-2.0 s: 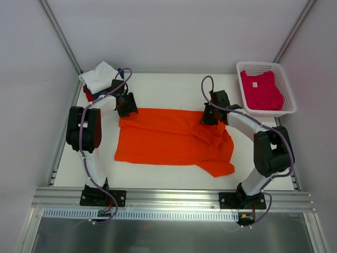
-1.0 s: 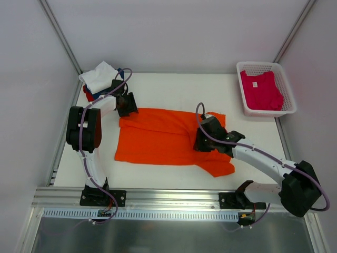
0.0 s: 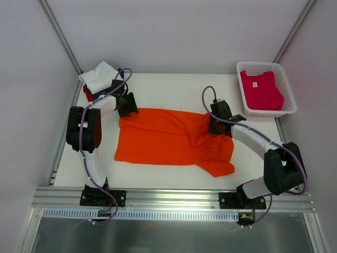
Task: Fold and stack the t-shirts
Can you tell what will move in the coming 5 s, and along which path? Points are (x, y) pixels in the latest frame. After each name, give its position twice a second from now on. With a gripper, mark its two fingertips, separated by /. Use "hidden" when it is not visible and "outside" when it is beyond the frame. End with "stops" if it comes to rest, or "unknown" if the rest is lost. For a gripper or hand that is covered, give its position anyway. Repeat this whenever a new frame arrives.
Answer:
robot's left gripper: (130, 115)/(138, 112) (130, 115)/(138, 112) (130, 115)/(138, 112) (130, 118)/(138, 115) (126, 129)/(135, 126) (118, 147)/(127, 143) (112, 157)/(121, 152) (113, 160)/(122, 154) stops
robot's right gripper: (211, 131)/(212, 131) (209, 133)/(209, 133) (209, 145)/(209, 145) (215, 149)/(215, 149) (221, 148)/(221, 148) (220, 149)/(220, 149) (221, 149)/(221, 150) (224, 155)/(230, 157) (230, 157)/(237, 161) (227, 167)/(234, 171) (226, 171)/(233, 175)

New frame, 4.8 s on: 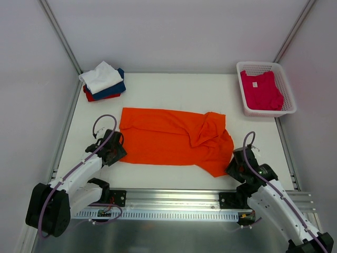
orange t-shirt: (175, 141) (175, 141) (176, 140) (176, 139) (176, 137) (175, 131) (174, 126) (174, 124) (173, 122) (171, 120) (171, 119)
robot's left gripper: (114, 159)/(123, 154) (115, 159)/(123, 154) (118, 157)/(120, 156) (119, 156)/(119, 156) (120, 147)/(120, 147) (117, 132)/(118, 132) (115, 122)/(115, 121) (119, 115)/(120, 114) (120, 112)/(121, 112) (119, 111)/(119, 110) (115, 112)/(126, 104)
robot's right gripper: (226, 171)/(233, 175) (228, 170)/(230, 171) (229, 170)/(229, 170) (229, 170)/(229, 170) (231, 157)/(231, 157) (230, 140)/(230, 140) (230, 120)/(230, 120) (228, 106)/(228, 106) (223, 105)/(223, 105) (220, 101)/(220, 101) (218, 100)/(218, 100)

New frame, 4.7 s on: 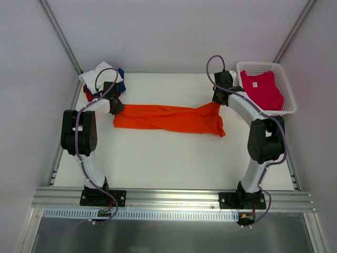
orange t-shirt: (171, 119) (171, 119) (170, 119) (170, 120) (169, 120) (169, 120) (169, 120) (170, 120) (172, 118) (174, 117) (179, 119)
robot's left gripper: (119, 111)/(121, 109) (115, 112)/(126, 103) (115, 110)/(126, 102) (116, 110)/(127, 102) (117, 110)/(128, 102) (122, 110)/(133, 104) (124, 113)/(136, 107) (124, 116)/(136, 110) (129, 122)/(141, 117) (139, 133)/(152, 129) (152, 145)/(165, 143)
robot's right gripper: (219, 101)/(219, 101) (218, 99)/(218, 99) (214, 104)/(214, 104) (204, 110)/(205, 111) (203, 115)/(207, 116) (197, 112)/(201, 112) (195, 118)/(200, 118) (192, 125)/(197, 126) (196, 120)/(201, 121) (194, 110)/(199, 111) (193, 101)/(198, 103)

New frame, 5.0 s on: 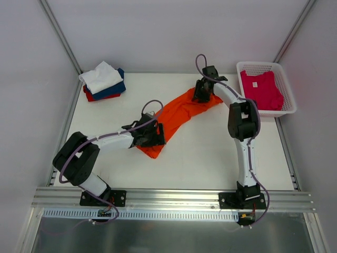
orange t-shirt: (179, 119) (182, 126) (184, 129) (181, 130) stops
robot's left gripper: (152, 145)/(165, 143) (173, 161)/(187, 162) (188, 168)/(202, 171) (186, 168)/(201, 171) (176, 156)/(193, 161) (153, 146)/(171, 148) (142, 157)/(160, 157) (148, 164)/(164, 163) (154, 163)/(169, 162) (151, 162)/(165, 159) (156, 162)/(168, 160)
robot's right gripper: (193, 101)/(198, 103) (187, 95)/(194, 98) (180, 95)/(185, 98) (176, 95)/(181, 98) (183, 87)/(189, 90) (197, 96)/(205, 97) (201, 135)/(210, 136) (197, 156)/(207, 155) (189, 168)/(199, 167) (196, 165)/(206, 167) (192, 162)/(200, 165)

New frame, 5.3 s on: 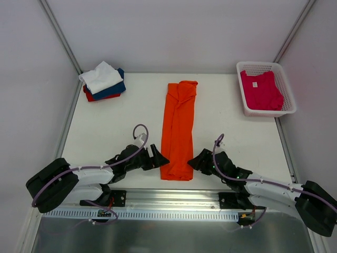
robot's left gripper: (158, 163)/(168, 161) (165, 166)/(171, 163) (162, 168)/(166, 166) (155, 168)/(161, 166) (161, 166)/(166, 164) (167, 175)/(171, 174) (158, 175)/(163, 173) (158, 175)/(164, 173) (160, 176)/(165, 174) (161, 176)/(165, 174) (165, 176)/(165, 176)
robot's right gripper: (188, 162)/(195, 165) (188, 163)/(192, 165) (190, 165)/(193, 166) (189, 165)/(192, 166) (190, 165)/(192, 166) (186, 168)/(192, 170) (192, 170)/(197, 172) (190, 172)/(195, 174) (189, 173)/(194, 175) (189, 176)/(193, 177) (193, 177)/(193, 177)

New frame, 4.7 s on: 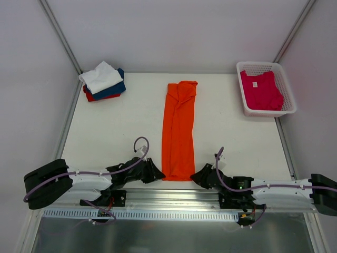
orange t-shirt: (179, 131) (180, 131) (180, 128) (180, 123) (181, 119) (181, 115) (180, 113) (181, 112) (180, 111) stops
robot's left gripper: (162, 177)/(164, 176) (166, 176)/(166, 176) (160, 174)/(161, 174) (162, 162)/(163, 162) (164, 146)/(165, 145) (163, 131)/(164, 131) (163, 118)/(164, 118) (166, 112)/(166, 112) (165, 109)/(165, 109) (165, 106)/(166, 105) (164, 106)/(168, 105)
robot's right gripper: (191, 177)/(193, 177) (193, 177)/(193, 177) (192, 172)/(192, 172) (195, 163)/(195, 163) (199, 150)/(199, 150) (197, 134)/(197, 134) (195, 121)/(195, 121) (196, 115)/(196, 115) (194, 111)/(194, 111) stops

